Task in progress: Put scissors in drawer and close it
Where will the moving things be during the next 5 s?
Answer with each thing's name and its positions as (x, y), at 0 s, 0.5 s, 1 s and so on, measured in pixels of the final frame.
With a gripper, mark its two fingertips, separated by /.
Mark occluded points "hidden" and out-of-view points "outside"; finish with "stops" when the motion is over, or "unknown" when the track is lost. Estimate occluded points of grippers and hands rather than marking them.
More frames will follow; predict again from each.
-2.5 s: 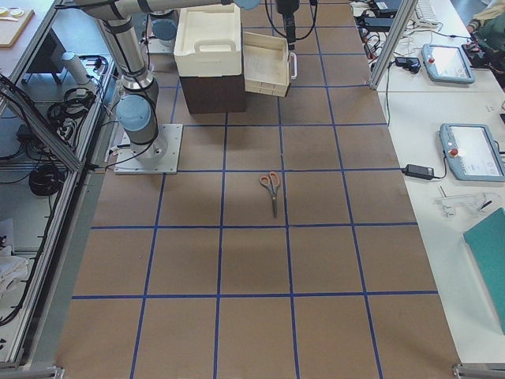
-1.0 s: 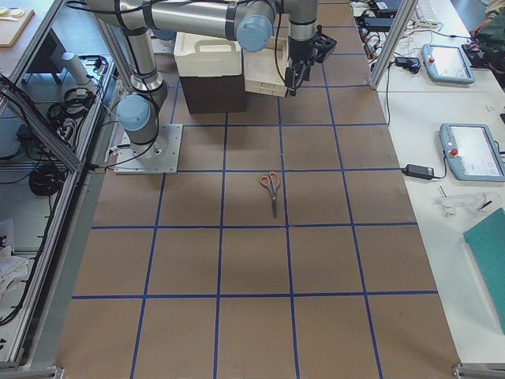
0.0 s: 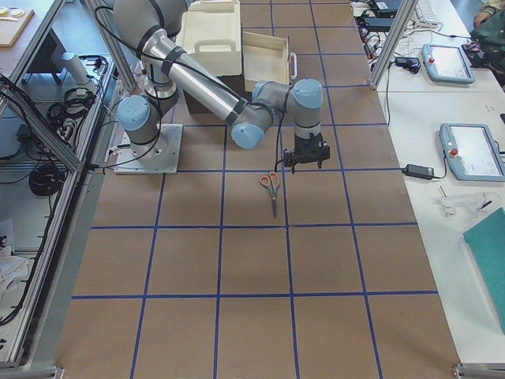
robot's right gripper: (320, 167)/(295, 171) (304, 182)/(280, 184) (293, 183)/(271, 184) (289, 188)/(267, 189) (289, 188)/(268, 191) (288, 188)/(268, 191) (283, 190)/(269, 191) (281, 190)/(268, 192) (280, 190)/(268, 192) (278, 191)/(270, 192) (279, 191)/(272, 192)

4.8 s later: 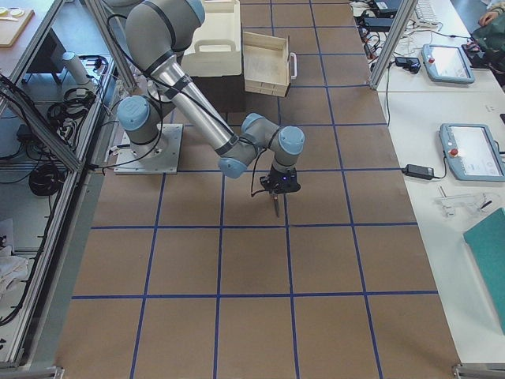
orange-handled scissors: (272, 190) (272, 190) (272, 190) (272, 190) (272, 190) (272, 190) (273, 190) (276, 190) (278, 190) (279, 188) (284, 145)
robot's right gripper: (278, 191)/(271, 192) (277, 192)/(277, 192) (278, 196)/(273, 196) (288, 193)/(267, 195) (290, 189)/(269, 192) (289, 189)/(267, 192) (287, 190)/(267, 193) (281, 192)/(272, 194) (281, 192)/(274, 193) (285, 189)/(277, 190) (296, 162)/(288, 163)

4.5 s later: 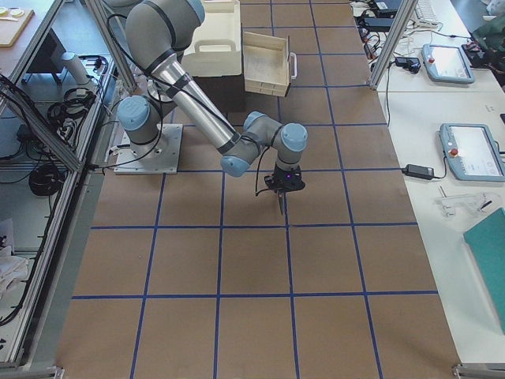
orange-handled scissors: (279, 189) (284, 146) (289, 102) (287, 80) (281, 67) (275, 53) (271, 54) (267, 58) (263, 62) stops
robot's right gripper: (285, 189)/(277, 190) (296, 162)/(288, 164) (295, 108)/(287, 109) (290, 63)/(283, 64) (283, 51)/(276, 52) (279, 53)/(272, 54) (273, 59)/(266, 59) (268, 62)/(262, 61) (268, 63)/(258, 63) (277, 53)/(261, 53) (289, 49)/(273, 52)

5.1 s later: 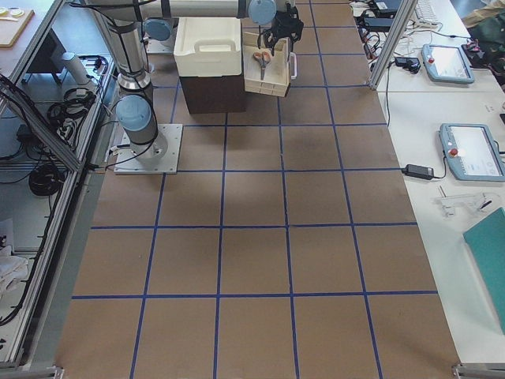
orange-handled scissors: (262, 62) (262, 62) (262, 62) (262, 62) (262, 62) (262, 62) (261, 62) (258, 61) (255, 60) (251, 60) (248, 59)
wooden drawer with white handle: (267, 64) (267, 64) (267, 64) (267, 64) (267, 64) (267, 64) (266, 64) (263, 63) (260, 62) (256, 62) (253, 61)
robot's left gripper: outside outside/(287, 1) (304, 15)/(302, 25) (311, 36)/(309, 46) (311, 49)/(309, 59) (302, 53)/(300, 62) (297, 51)/(296, 61) (294, 49)/(292, 59) (290, 47)/(288, 56) (286, 44)/(284, 54) (276, 43)/(275, 53)
robot's right gripper: (290, 51)/(274, 55) (295, 70)/(275, 79) (283, 57)/(273, 71) (276, 40)/(273, 55) (275, 37)/(273, 52) (272, 42)/(269, 57) stops

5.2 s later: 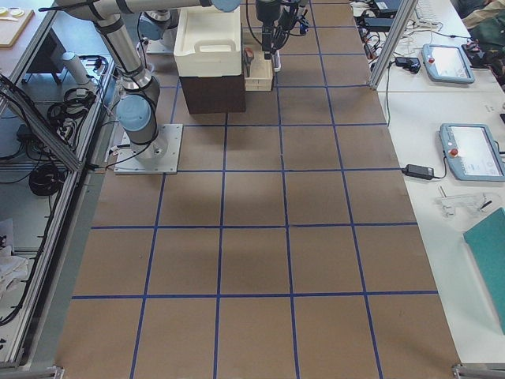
wooden drawer with white handle: (251, 61) (251, 61) (250, 61) (245, 60) (238, 60) (229, 60) (227, 60) stops
robot's left gripper: (273, 43)/(272, 54) (283, 43)/(283, 53) (283, 51)/(283, 62) (274, 50)/(274, 61) (267, 51)/(267, 62) (259, 48)/(260, 59) (256, 48)/(257, 59) (254, 47)/(255, 58) (253, 48)/(254, 59) (257, 45)/(258, 55) (283, 15)/(286, 23)
robot's right gripper: (270, 44)/(268, 59) (271, 44)/(268, 59) (271, 44)/(269, 59) (271, 44)/(269, 59) (271, 45)/(269, 60) (271, 44)/(269, 59) (275, 42)/(273, 57) (288, 38)/(287, 54) stops

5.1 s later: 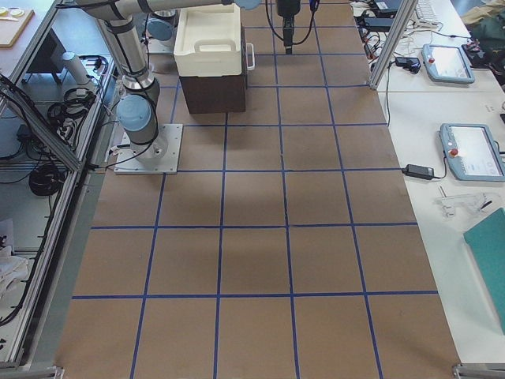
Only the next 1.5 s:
robot's left gripper: (286, 8)/(289, 15) outside outside outside

